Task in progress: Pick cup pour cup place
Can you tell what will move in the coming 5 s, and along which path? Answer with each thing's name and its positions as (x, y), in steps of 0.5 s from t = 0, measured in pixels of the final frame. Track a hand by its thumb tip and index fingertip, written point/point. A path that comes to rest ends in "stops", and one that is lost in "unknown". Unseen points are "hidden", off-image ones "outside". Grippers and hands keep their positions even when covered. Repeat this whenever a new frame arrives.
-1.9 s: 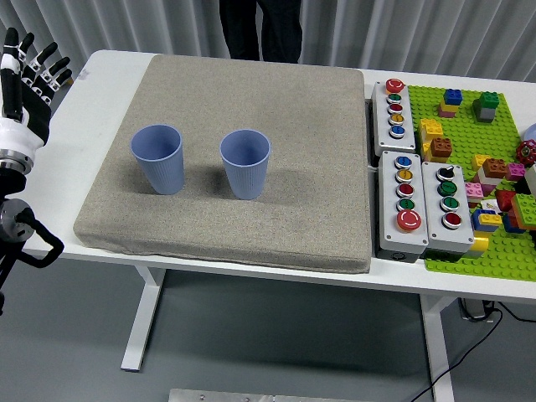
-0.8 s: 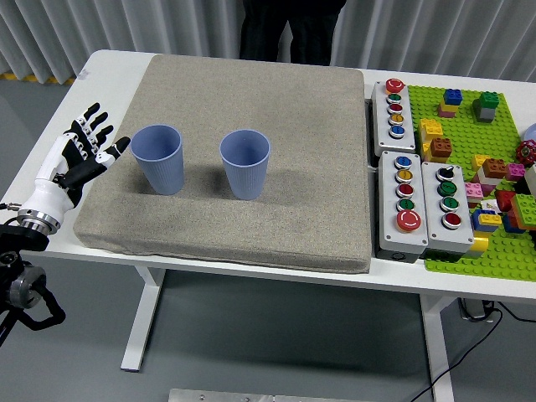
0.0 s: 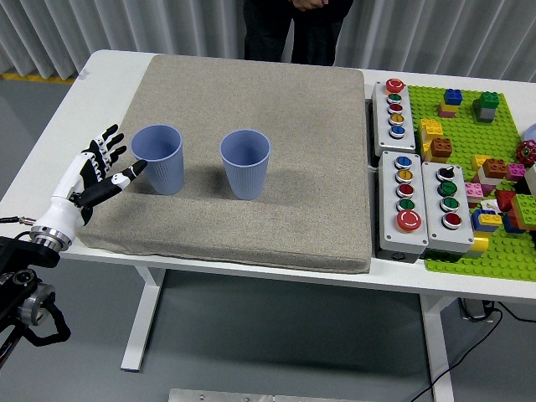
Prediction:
white and black robot hand: (146, 162)/(116, 126) (154, 177)/(124, 141) (164, 175)/(132, 139) (170, 176)/(137, 142) (167, 166)/(139, 145) (170, 169)/(140, 147) (176, 170)/(142, 146) (183, 166)/(150, 145) (185, 163)/(154, 144) (185, 162)/(155, 144) (185, 158)/(152, 142)
human hand on the left: (322, 0)/(323, 6) (309, 2)/(311, 8) (282, 0)/(283, 6) (267, 0)/(269, 5) (263, 0)/(265, 4) (269, 0)/(270, 3) (275, 0)/(277, 4) (283, 0)/(284, 3) outside outside outside

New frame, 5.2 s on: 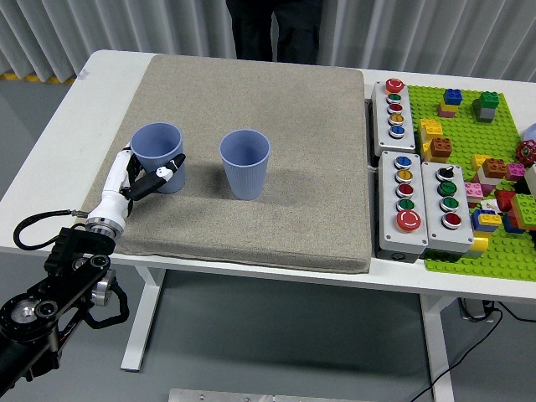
blue ribbed plastic cup: (159, 156) (157, 160) (151, 143) (166, 105) (189, 104) (199, 107) (203, 114) (208, 120) (211, 117) (213, 114) (219, 115)
white and black robot hand: (184, 156)/(150, 140) (179, 160)/(146, 142) (175, 146)/(139, 126) (192, 121)/(156, 83) (211, 127)/(183, 78) (219, 135)/(200, 80) (220, 143)/(211, 87) (222, 150)/(220, 91) (223, 147)/(224, 88) (223, 145)/(226, 85) (226, 146)/(232, 86)

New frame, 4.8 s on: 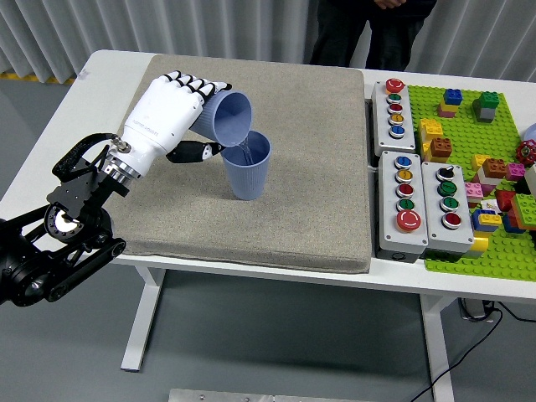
white and black robot hand: (225, 147)/(231, 86) (228, 145)/(234, 85) (227, 142)/(233, 82) (227, 142)/(234, 81) (225, 138)/(233, 79) (224, 135)/(231, 75) (224, 136)/(230, 77) stops
human hand on the left: (400, 0)/(402, 4) (400, 0)/(402, 5) (397, 0)/(399, 5) (397, 0)/(399, 6) (382, 0)/(384, 5) (375, 2)/(374, 11) outside outside outside outside outside

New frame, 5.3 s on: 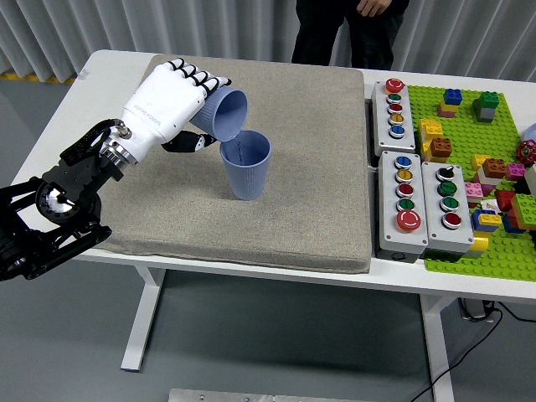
blue ribbed plastic cup: (214, 110) (215, 110) (216, 111) (214, 107) (214, 104) (216, 101) (217, 105) (203, 94) (175, 80) (162, 124) (162, 149)
white and black robot hand: (219, 137)/(230, 82) (220, 138)/(233, 83) (221, 139)/(233, 84) (219, 135)/(231, 79) (219, 131)/(232, 76) (220, 129)/(233, 73) (221, 132)/(234, 76) (215, 120)/(211, 64) (200, 100)/(168, 52) (188, 128)/(152, 103) (187, 149)/(155, 128)
human hand on the right: (361, 3)/(358, 11) (359, 3)/(356, 11) (358, 3)/(355, 11) (358, 3)/(355, 11) (361, 3)/(357, 11) (362, 3)/(358, 11) (361, 4)/(358, 12) (359, 3)/(356, 12) (355, 2)/(352, 11) (351, 14)/(347, 23) (361, 30)/(359, 38)

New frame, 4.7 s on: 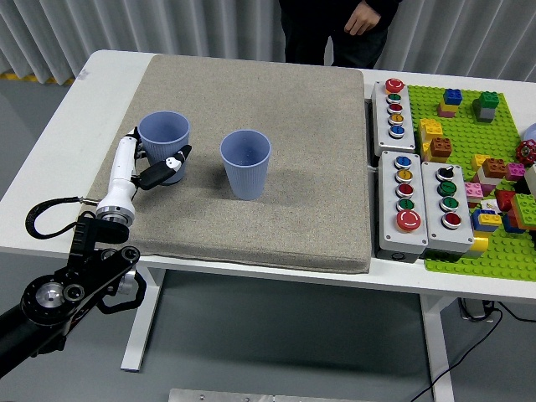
white and black robot hand: (190, 147)/(157, 126) (185, 151)/(153, 130) (183, 147)/(151, 128) (188, 149)/(155, 128) (190, 150)/(156, 130) (190, 152)/(154, 127) (189, 154)/(154, 123) (190, 152)/(153, 119) (178, 129)/(137, 95) (32, 0)/(17, 0) (7, 0)/(47, 2)
human hand on the left: outside (266, 26)/(258, 28) (312, 34)/(308, 44) (352, 23)/(353, 36) (348, 34)/(342, 42) (349, 34)/(342, 41) (348, 36)/(341, 40) (348, 36)/(341, 39) (350, 38)/(344, 41) (354, 34)/(350, 41) (255, 122)/(224, 137)
human hand on the right: (350, 22)/(345, 31) (368, 35)/(368, 42) (361, 41)/(360, 48) outside outside outside outside outside outside outside (323, 32)/(329, 35)

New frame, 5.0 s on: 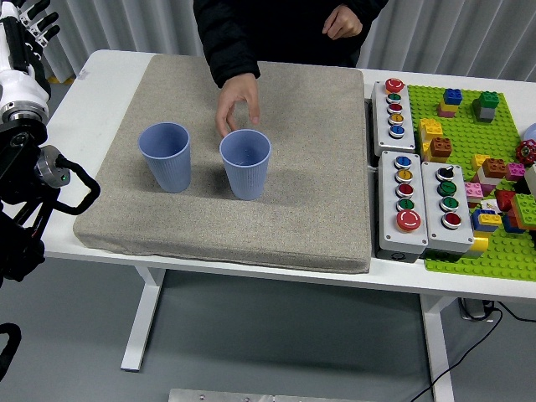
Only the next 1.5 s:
blue ribbed plastic cup: (246, 163) (246, 163) (201, 115) (156, 103)
white and black robot hand: (7, 0)/(47, 2) (0, 0)/(35, 0) stops
human hand on the left: (255, 122)/(224, 137) (273, 159)/(219, 185) (226, 115)/(185, 137) (182, 106)/(145, 126)
human hand on the right: (323, 32)/(329, 35) (328, 34)/(334, 37) (269, 94)/(282, 118) (212, 132)/(210, 169)

